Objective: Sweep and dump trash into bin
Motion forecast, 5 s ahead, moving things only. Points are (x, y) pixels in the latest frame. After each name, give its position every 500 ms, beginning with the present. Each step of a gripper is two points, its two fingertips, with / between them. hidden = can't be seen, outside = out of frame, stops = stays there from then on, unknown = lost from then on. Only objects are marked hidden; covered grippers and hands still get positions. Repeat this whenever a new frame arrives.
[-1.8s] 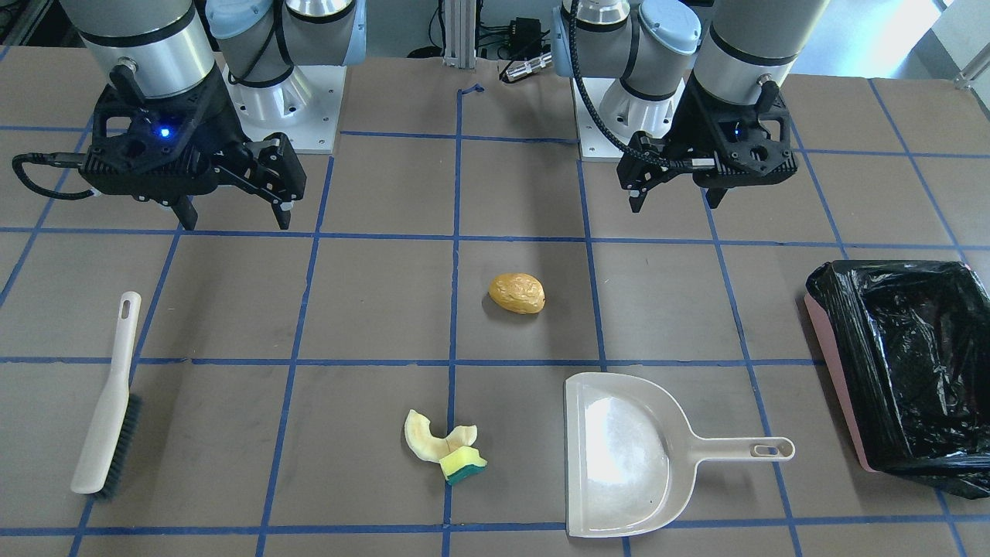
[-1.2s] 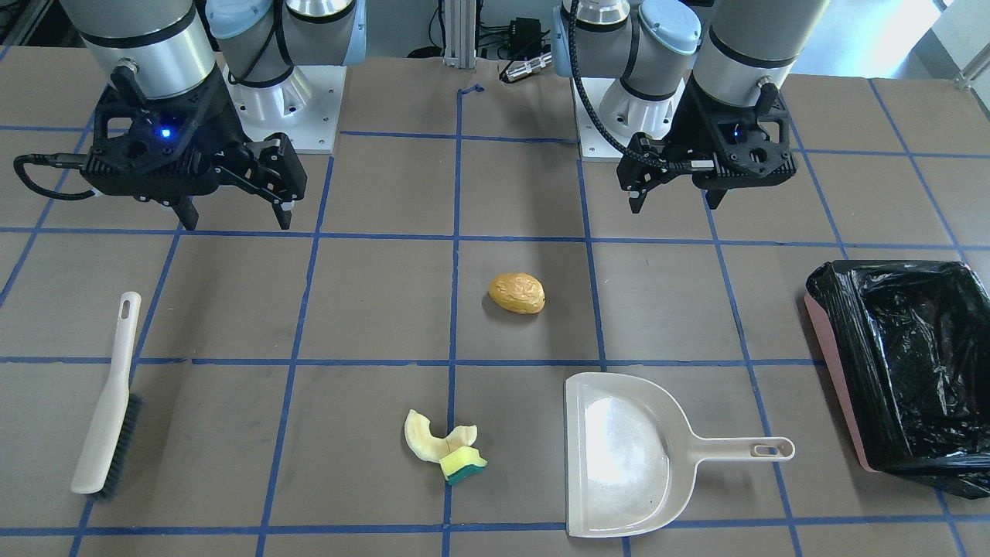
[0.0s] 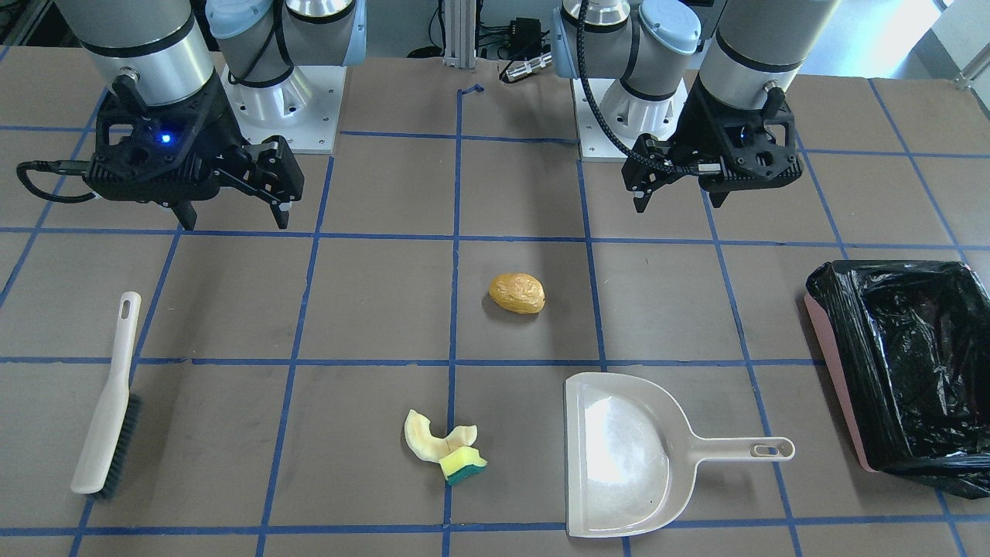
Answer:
white hand brush: (108, 405) (108, 405) (108, 405) (108, 405) (108, 405) (108, 405) (108, 405) (108, 405) (104, 406) (137, 406) (217, 404)
robot's left gripper: (708, 204)/(639, 209) (708, 204)/(639, 209) (715, 205)/(646, 211) (775, 245)/(720, 271) (784, 313)/(758, 360) (772, 402)/(771, 460) (752, 450)/(763, 514) (746, 445)/(758, 508) (761, 448)/(774, 515) (739, 421)/(757, 486) (737, 415)/(755, 476)
robot's right gripper: (283, 225)/(198, 225) (284, 226)/(199, 226) (283, 227)/(198, 227) (179, 252)/(91, 260) (111, 338)/(31, 349) (143, 333)/(79, 335) (158, 324)/(99, 325) (154, 328)/(109, 328) (141, 329)/(124, 329) (136, 327)/(118, 325) (229, 322)/(211, 319)

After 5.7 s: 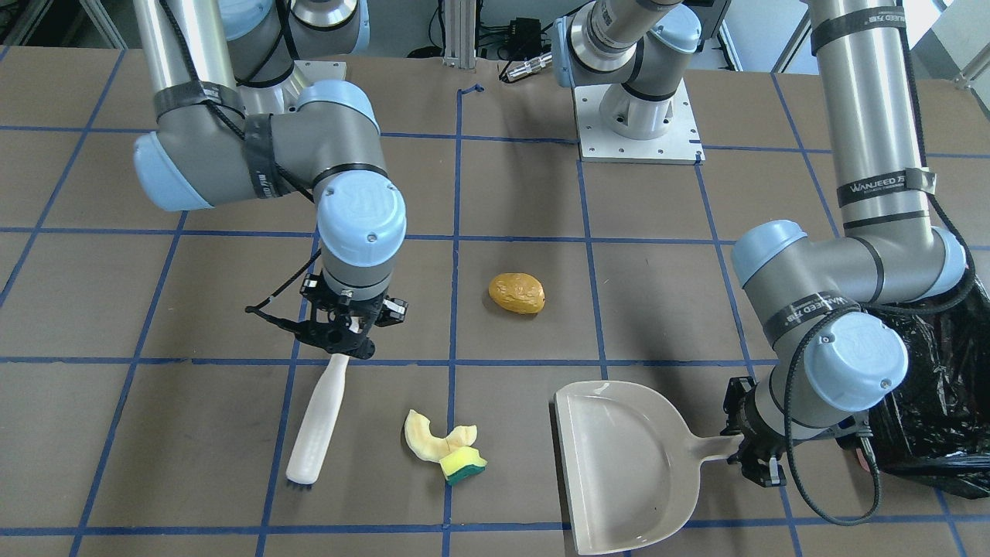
white hand brush: (322, 402) (377, 404) (433, 406) (492, 410) (532, 413) (538, 412) (544, 412) (545, 417) (541, 422) (488, 410) (483, 411)
beige dustpan: (637, 463) (629, 458) (620, 454) stops
croissant-shaped food piece: (436, 438) (461, 443) (485, 449) (542, 449) (597, 445) (604, 444) (611, 443) (612, 443) (613, 444) stops
yellow-green sponge: (463, 466) (474, 476) (486, 486) (520, 498) (552, 507) (550, 509) (549, 512) (563, 518) (580, 521) (516, 482) (497, 489)
robot's left gripper: (727, 438)/(733, 460) (707, 436)/(712, 459) (708, 434)/(712, 457) (707, 439)/(711, 462) (703, 440)/(707, 463) (701, 441)/(705, 463) (700, 441)/(705, 464) (700, 442)/(705, 464) (702, 442)/(707, 465) (707, 440)/(712, 462) (713, 439)/(718, 462)
robot's right gripper: (361, 322)/(344, 317) (424, 324)/(408, 320) (443, 328)/(427, 326) (500, 335)/(484, 337) (546, 338)/(530, 339) (555, 336)/(539, 336) (569, 334)/(554, 332) (573, 339)/(558, 340) (556, 341)/(539, 342) (505, 324)/(489, 323) (511, 321)/(495, 319)

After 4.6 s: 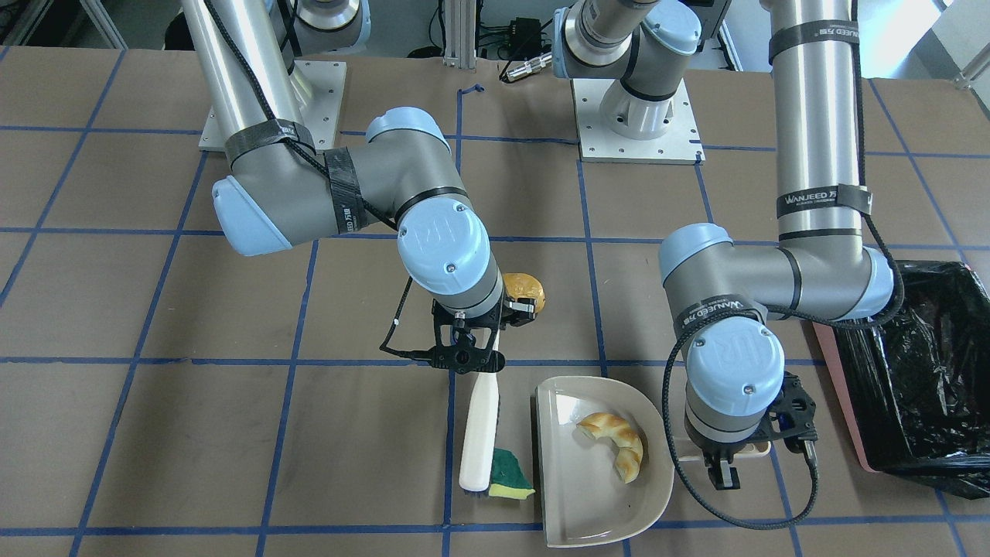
white hand brush: (483, 408) (483, 412) (482, 415) (457, 413) (441, 411) (439, 410) (436, 409) (439, 408) (449, 408) (459, 407) (473, 407)
beige dustpan: (614, 458) (619, 460) (624, 461) (625, 457) (628, 454) (632, 452) (635, 450) (633, 449) (623, 452) (612, 454) (605, 455)
croissant-shaped food piece: (616, 441) (620, 442) (625, 442) (630, 438) (633, 437) (635, 437) (636, 438) (634, 439) (625, 442) (615, 445) (609, 447)
yellow-green sponge: (509, 478) (496, 490) (482, 501) (454, 503) (437, 504) (436, 504) (435, 503) (440, 502) (455, 501) (470, 500) (491, 499)
robot's left gripper: (707, 440)/(712, 462) (714, 439)/(719, 461) (716, 440)/(721, 462) (718, 441)/(724, 463) (738, 433)/(743, 457) (747, 432)/(751, 455) (741, 436)/(744, 459) (726, 438)/(729, 461) (706, 441)/(709, 464) stops
robot's right gripper: (504, 324)/(487, 322) (512, 321)/(496, 319) (511, 324)/(494, 321) (489, 325)/(472, 322) (459, 323)/(442, 319) (454, 320)/(437, 317) (461, 317)/(443, 315) (461, 317)/(443, 315) (461, 317)/(444, 315) (467, 314)/(449, 313) (483, 315)/(465, 316)

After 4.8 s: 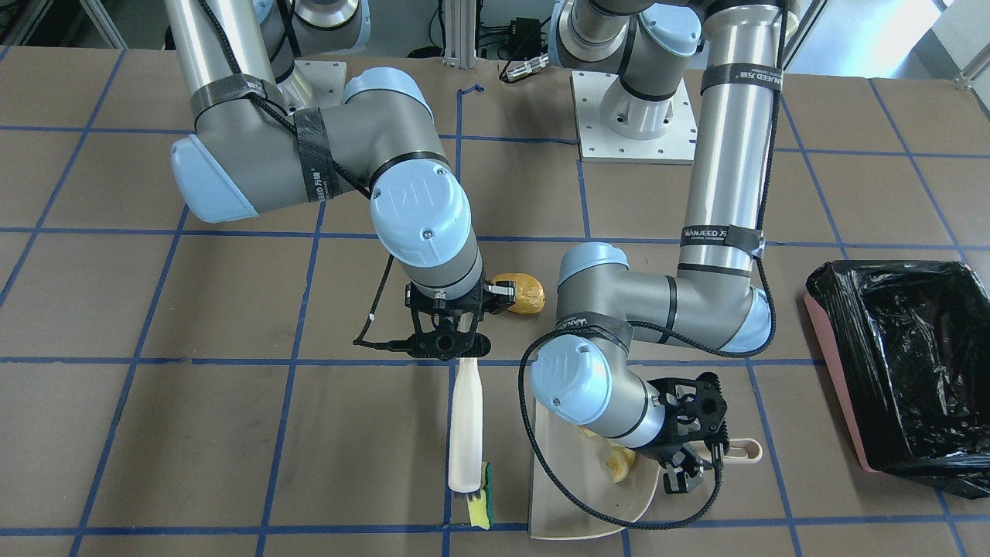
white hand brush: (466, 407) (488, 407) (504, 401) (519, 395) (517, 377) (522, 358) (527, 339) (527, 324) (524, 310) (498, 310) (443, 325)
yellow-green sponge: (480, 500) (513, 497) (538, 488) (561, 478) (552, 466) (558, 450) (566, 433) (558, 425) (558, 425) (558, 423) (556, 417)
robot's right gripper: (480, 314)/(462, 315) (488, 316)/(471, 318) (507, 314)/(491, 319) (514, 309)/(499, 314) (527, 295)/(513, 296) (542, 283)/(529, 282) (548, 267)/(535, 265) (557, 255)/(546, 251) (568, 247)/(557, 239) (550, 252)/(539, 243) (510, 267)/(500, 258)

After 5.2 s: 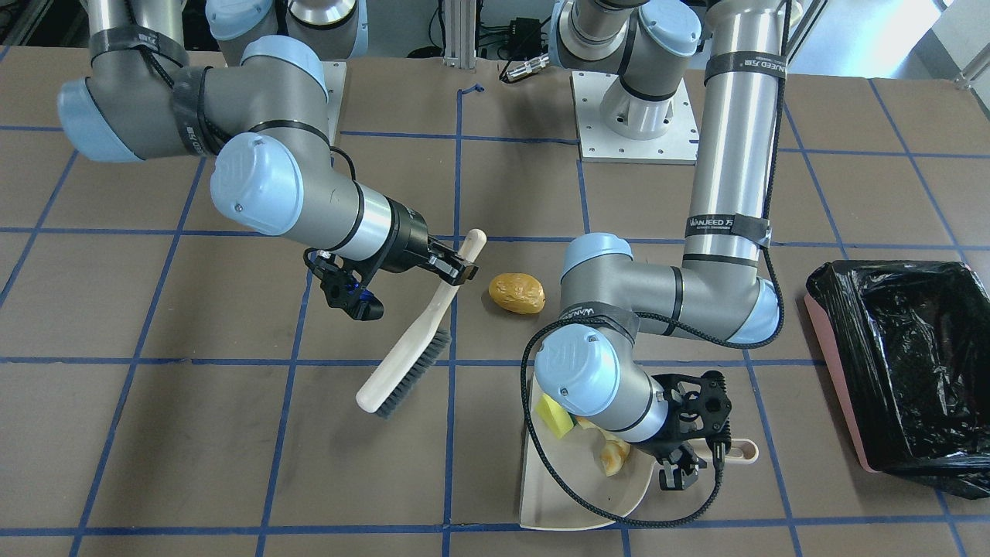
white hand brush: (416, 333) (402, 311) (389, 290) (384, 274) (388, 255) (409, 239) (436, 242) (465, 246) (503, 262) (541, 278) (566, 289)
beige dustpan: (599, 449) (622, 421) (643, 391) (633, 345) (625, 311) (621, 301) (614, 302) (608, 304) (608, 308) (608, 312) (607, 316)
yellow-brown potato: (517, 294) (517, 294) (517, 294) (517, 294) (517, 294) (517, 294) (517, 294) (520, 297) (548, 321) (576, 346) (597, 360)
croissant-shaped food piece: (605, 441) (629, 411) (650, 380) (637, 334) (628, 301) (625, 293) (618, 294) (613, 296) (617, 299) (621, 301) (622, 305)
yellow-green sponge: (555, 415) (580, 386) (603, 356) (591, 319) (585, 292) (583, 284) (576, 286) (572, 289) (584, 296) (597, 304) (603, 310)
robot's left gripper: (698, 441)/(700, 465) (709, 432)/(710, 456) (746, 386)/(747, 409) (734, 328)/(736, 349) (713, 293)/(716, 312) (704, 281)/(707, 300) (692, 283)/(696, 300) (691, 285)/(695, 302) (692, 287)/(696, 305) stops
robot's right gripper: (477, 271)/(465, 263) (436, 245)/(422, 237) (440, 221)/(426, 214) (429, 202)/(415, 195) (431, 192)/(417, 185) (459, 176)/(447, 170) (493, 185)/(481, 179) (504, 191)/(492, 185) (539, 203)/(526, 200) (572, 215)/(559, 216) (581, 224)/(568, 227)

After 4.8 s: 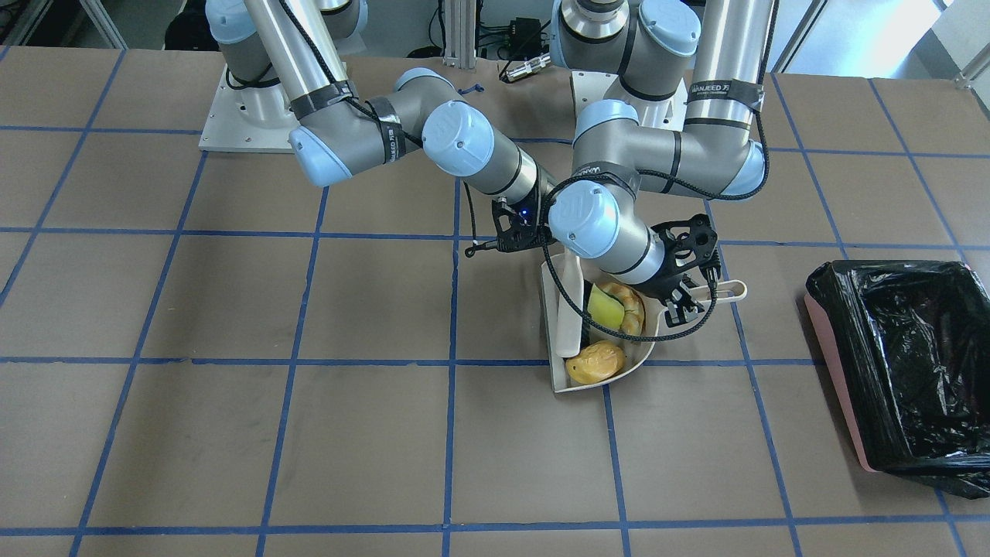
white hand brush: (566, 288) (565, 291) (537, 288) (506, 284) (453, 281) (369, 281) (288, 290) (215, 338) (142, 385) (103, 410) (105, 407)
beige dustpan: (608, 314) (605, 320) (599, 324) (592, 327) (606, 329) (649, 328) (706, 324) (811, 312) (917, 300) (977, 303) (981, 316)
yellow-brown potato: (594, 362) (604, 356) (596, 360) (586, 364) (600, 368) (647, 371) (708, 371) (817, 360) (926, 349) (985, 344) hidden
croissant-shaped food piece: (623, 303) (619, 309) (611, 312) (603, 314) (616, 315) (657, 314) (712, 310) (816, 298) (920, 287) (978, 280) hidden
yellow-green sponge: (605, 309) (601, 312) (590, 316) (579, 321) (591, 323) (635, 322) (693, 320) (803, 310) (913, 301) (973, 296) hidden
robot's left gripper: (693, 292)/(697, 310) (690, 296)/(694, 315) (681, 302)/(685, 321) (677, 307)/(681, 326) (677, 311)/(680, 330) (711, 316)/(715, 336) (818, 319)/(827, 342) outside outside outside outside
robot's right gripper: (581, 222)/(568, 225) (577, 225)/(564, 228) (557, 221)/(543, 224) (521, 214)/(507, 216) (473, 202)/(458, 204) (402, 194)/(386, 194) (322, 208)/(305, 206) (232, 232)/(215, 231) (165, 298)/(147, 297) (128, 332)/(110, 332) (137, 325)/(119, 325)

